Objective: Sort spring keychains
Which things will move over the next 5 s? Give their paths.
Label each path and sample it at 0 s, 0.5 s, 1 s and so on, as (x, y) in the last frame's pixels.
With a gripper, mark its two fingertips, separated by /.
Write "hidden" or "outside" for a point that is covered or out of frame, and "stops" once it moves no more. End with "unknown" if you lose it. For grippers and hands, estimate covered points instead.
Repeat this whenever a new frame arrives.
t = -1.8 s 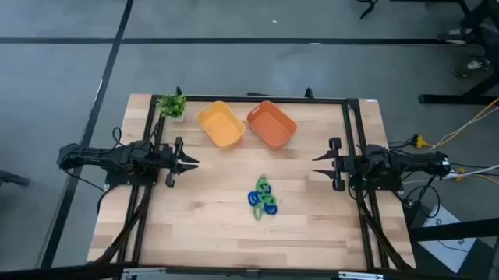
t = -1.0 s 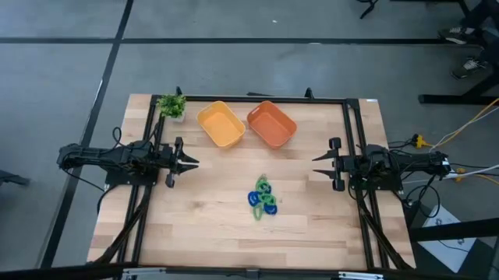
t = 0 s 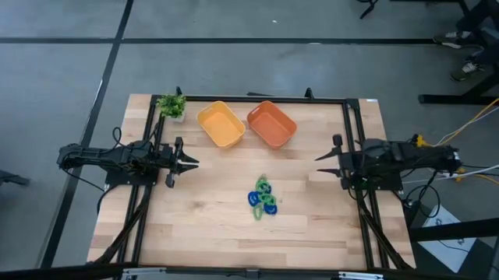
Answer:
robot's right gripper: (316, 171)/(314, 162) (302, 173)/(299, 164) (285, 188)/(281, 180) (282, 197)/(277, 190) (272, 196)/(269, 188) (265, 185)/(263, 177) (265, 185)/(263, 177) (264, 186)/(262, 178) (264, 187)/(263, 183) stops

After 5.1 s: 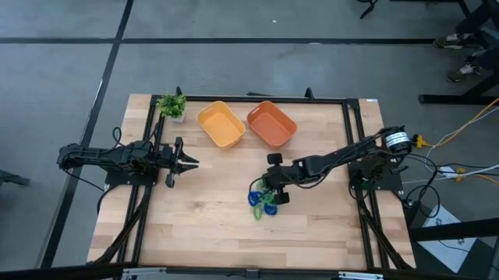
green spring keychain: (264, 186) (266, 173) (270, 162) (275, 152) (279, 139) (284, 124) (288, 114) (292, 105) (288, 107) (284, 113) (279, 118)
robot's right gripper: (264, 181)/(264, 180) (265, 174)/(265, 173) (270, 159)/(270, 157) (275, 149)/(275, 148) (278, 135)/(278, 135) (284, 120)/(285, 119) (292, 104)/(292, 104) (294, 98)/(294, 97) (287, 101)/(288, 100) (280, 111)/(281, 110) (279, 116)/(279, 115)

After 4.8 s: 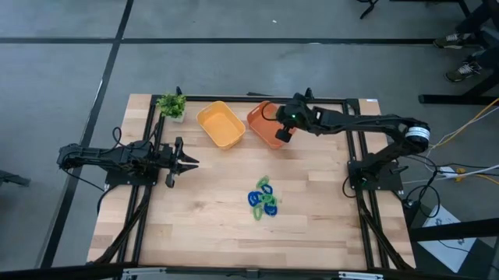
green spring keychain: (281, 117) (276, 119) (271, 121) stops
robot's right gripper: (279, 114)/(279, 113) (278, 117)/(279, 115) (278, 117)/(280, 114) (274, 124)/(275, 120) (268, 136)/(269, 132) (264, 157)/(264, 153) (267, 182)/(266, 179) (268, 193)/(267, 190) (261, 199)/(260, 195) (255, 195)/(253, 186) (255, 196)/(254, 188)

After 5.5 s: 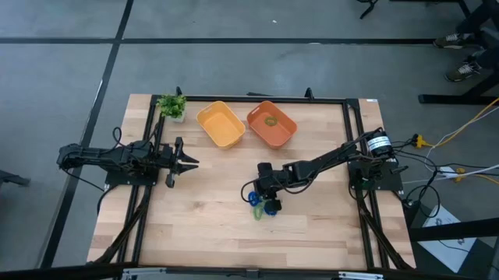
blue spring keychain: (253, 198) (253, 198) (253, 198) (250, 198) (252, 195) (253, 190) (254, 186) (256, 187) (253, 184) stops
blue spring keychain: (257, 197) (257, 197) (256, 196) (254, 193) (256, 190) (257, 185) (257, 182) (258, 182) (257, 180) (255, 181) (247, 182)
robot's right gripper: (256, 195)/(255, 191) (256, 194)/(256, 192) (254, 192)/(254, 191) (252, 190)/(252, 190) (254, 187)/(254, 187) (253, 178)/(253, 178) (253, 180)/(253, 174) (257, 181)/(257, 173) (257, 177)/(257, 176) (256, 177)/(256, 177) (247, 178)/(247, 177)

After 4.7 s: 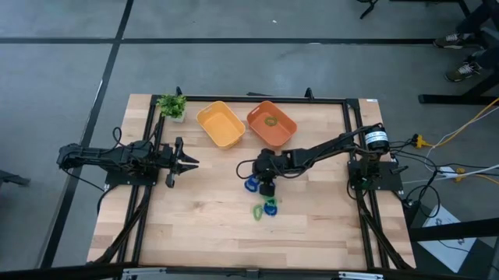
blue spring keychain: (254, 181) (243, 182) (232, 185) (225, 183) (222, 165) (220, 134) (225, 118) (226, 121) (226, 125) stops
robot's right gripper: (254, 177)/(254, 176) (243, 179)/(243, 178) (229, 181)/(229, 180) (225, 182)/(225, 181) (221, 161)/(220, 161) (220, 130)/(221, 129) (227, 113)/(227, 113) (230, 120)/(230, 120) (230, 123)/(231, 120) (230, 124)/(231, 121) (220, 130)/(221, 126)

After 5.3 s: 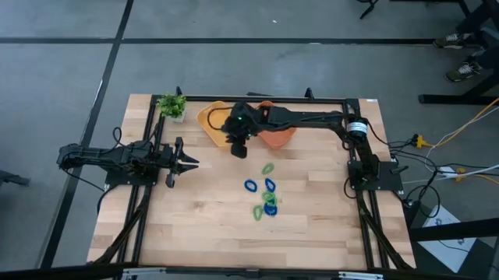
green spring keychain: hidden (271, 121) (271, 121) (271, 121) (271, 121) (271, 121) (271, 121) (269, 121) (266, 121) (264, 125) (262, 134)
robot's right gripper: (226, 143)/(226, 139) (240, 165)/(239, 162) (253, 175)/(252, 171) (269, 176)/(269, 172) (284, 180)/(284, 177) (282, 175)/(281, 172) (272, 178)/(270, 174) (270, 174)/(268, 170) (272, 176)/(270, 173) (271, 175)/(271, 174) (266, 173)/(266, 172)

